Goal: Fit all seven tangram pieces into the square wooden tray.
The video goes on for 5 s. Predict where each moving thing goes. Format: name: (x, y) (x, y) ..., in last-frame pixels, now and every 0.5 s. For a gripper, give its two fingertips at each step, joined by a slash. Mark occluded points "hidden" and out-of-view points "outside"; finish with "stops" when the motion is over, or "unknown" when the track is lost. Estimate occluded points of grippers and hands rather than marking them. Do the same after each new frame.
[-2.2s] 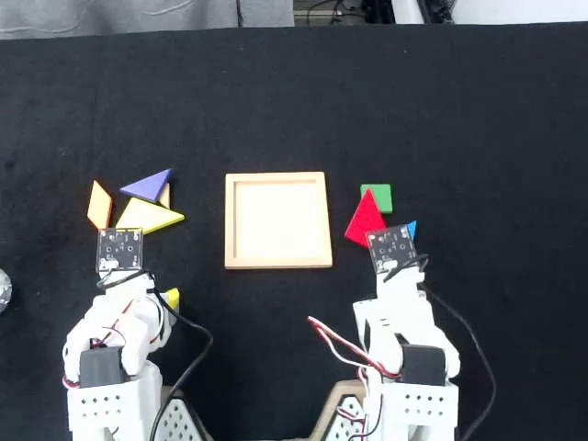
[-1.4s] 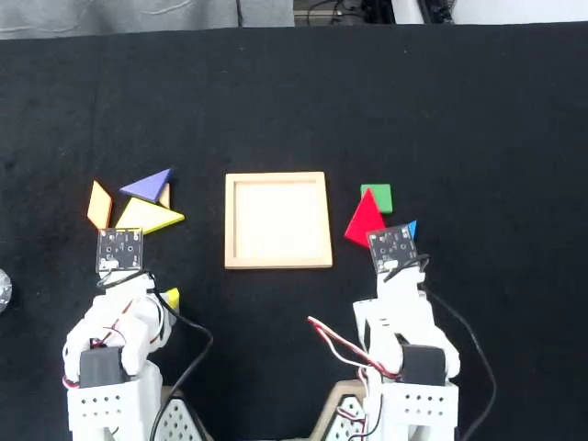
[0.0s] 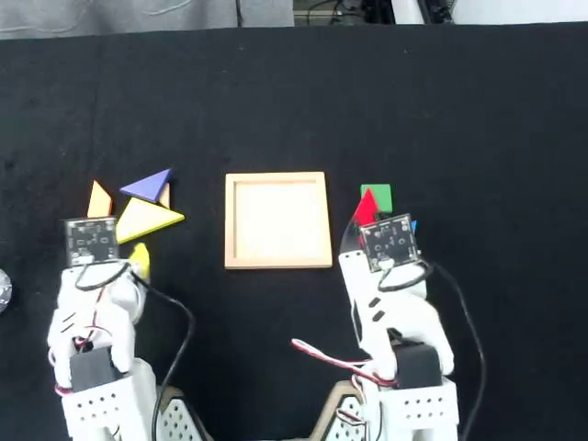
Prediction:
large yellow triangle: (142, 220) (142, 220) (142, 220) (142, 220) (142, 220) (144, 220) (144, 220) (143, 217) (173, 202) (202, 198) (199, 245)
left gripper: (133, 245)/(142, 243) (134, 200)/(143, 197) (137, 190)/(151, 206) (132, 194)/(150, 235) (135, 197)/(151, 238) (137, 192)/(147, 230) (137, 196)/(149, 237) (138, 199)/(148, 233) (164, 186)/(167, 220) (208, 179)/(206, 209) (256, 202)/(259, 214)
right gripper: (352, 221)/(360, 220) (349, 227)/(357, 225) (349, 231)/(357, 229) (349, 232)/(357, 230) (346, 239)/(354, 236) (343, 242)/(352, 239) (340, 245)/(349, 242) (340, 246)/(348, 243) (348, 240)/(356, 237) (370, 230)/(378, 229) (424, 216)/(432, 220)

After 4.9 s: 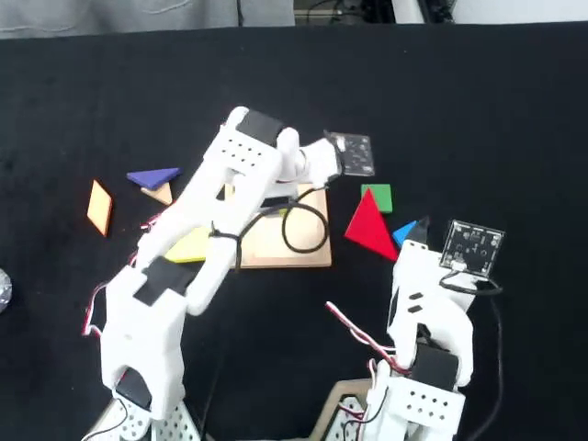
large yellow triangle: (199, 245) (199, 245) (199, 245) (199, 245) (201, 245) (199, 245) (199, 245) (220, 241) (240, 237) (260, 233) (281, 233)
left gripper: (277, 203)/(279, 214) (175, 198)/(178, 216) (183, 209)/(189, 243) (191, 221)/(199, 269) (201, 226)/(208, 277) (206, 227)/(212, 274) (206, 229)/(212, 276) (224, 225)/(228, 268) (241, 221)/(243, 260) (259, 217)/(258, 253) (283, 217)/(280, 252)
right gripper: (425, 217)/(433, 220) (421, 214)/(428, 218) (408, 216)/(416, 219) (396, 218)/(404, 219) (390, 219)/(399, 220) (390, 219)/(399, 220) (390, 219)/(399, 220) (395, 218)/(403, 219) (400, 217)/(408, 219) (404, 217)/(413, 219) (420, 216)/(428, 219)

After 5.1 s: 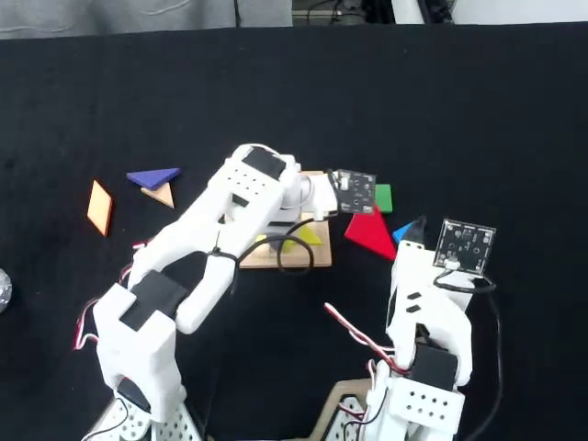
large yellow triangle: (285, 233) (286, 236) (286, 236) (286, 236) (281, 238) (277, 240) (275, 240) (276, 240) (278, 242) (284, 248) (284, 248)
left gripper: (288, 217)/(285, 252) (292, 218)/(290, 271) (270, 213)/(277, 246) (248, 208)/(263, 220) (263, 213)/(284, 230) (278, 219)/(305, 240) (275, 209)/(305, 231) (245, 199)/(273, 219) (221, 210)/(250, 227) (206, 201)/(239, 214) (145, 232)/(190, 234)
right gripper: (424, 216)/(431, 220) (424, 216)/(431, 220) (420, 215)/(427, 219) (416, 215)/(424, 219) (416, 215)/(424, 219) (416, 215)/(424, 219) (416, 215)/(424, 219) (416, 215)/(424, 219) (416, 215)/(424, 219) (416, 215)/(424, 219) (377, 232)/(385, 231)

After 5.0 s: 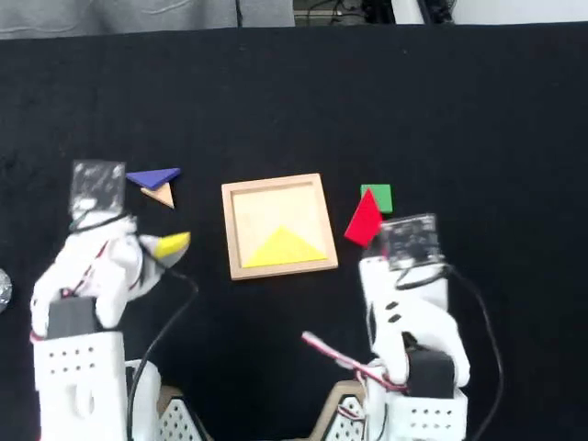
large red triangle: (370, 227) (370, 227) (370, 227) (370, 227) hidden hidden hidden hidden (377, 222) (381, 224) (387, 212)
left gripper: (145, 232)/(190, 234) (141, 263)/(182, 266) (142, 269)/(183, 272) stops
right gripper: (377, 232)/(385, 231) (372, 216)/(382, 214) (360, 217)/(381, 211) (351, 229)/(382, 218) (356, 238)/(392, 226) (359, 238)/(396, 226) (357, 234)/(393, 221) (360, 230)/(395, 218) (363, 230)/(396, 218) (370, 227)/(400, 217) (382, 219)/(408, 211)

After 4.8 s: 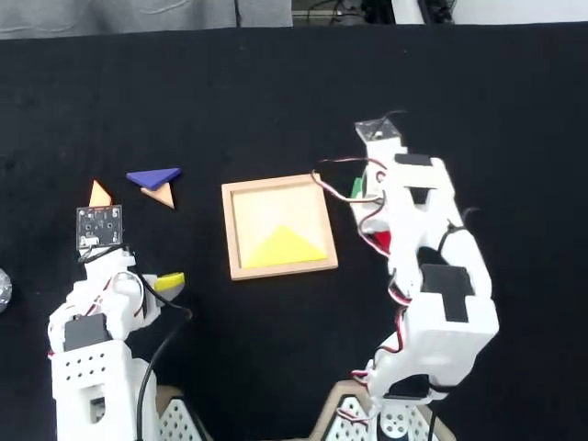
large red triangle: (386, 224) (388, 193) (391, 198) (395, 199) (402, 197) (408, 194) (413, 186) (416, 199) stops
green square: (367, 195) (367, 196) (367, 196) (367, 195) (371, 193) (371, 193) (370, 193) (370, 198) (366, 217) stops
right gripper: (377, 224)/(404, 215) (390, 210)/(414, 204) (367, 176)/(395, 170) (369, 198)/(400, 190) (384, 196)/(415, 191) (399, 188)/(429, 184) (387, 168)/(422, 164) (380, 186)/(423, 184) (379, 206)/(425, 190) (398, 186)/(444, 180) (391, 196)/(437, 189)

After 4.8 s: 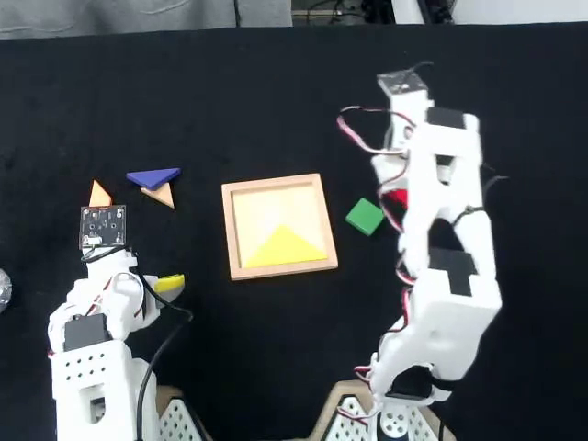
large red triangle: (416, 201) (422, 204) (424, 203) (426, 201) (428, 198) (430, 193) (426, 191) (434, 191) (442, 191) (449, 192) (425, 180)
right gripper: (391, 193)/(437, 186) (391, 201)/(435, 193) (394, 199)/(438, 191) (399, 199)/(442, 192) (405, 198)/(446, 191) (410, 190)/(447, 187) (404, 190)/(439, 186) (416, 189)/(449, 188) (429, 188)/(460, 190) (436, 190)/(465, 193) (411, 174)/(441, 175)

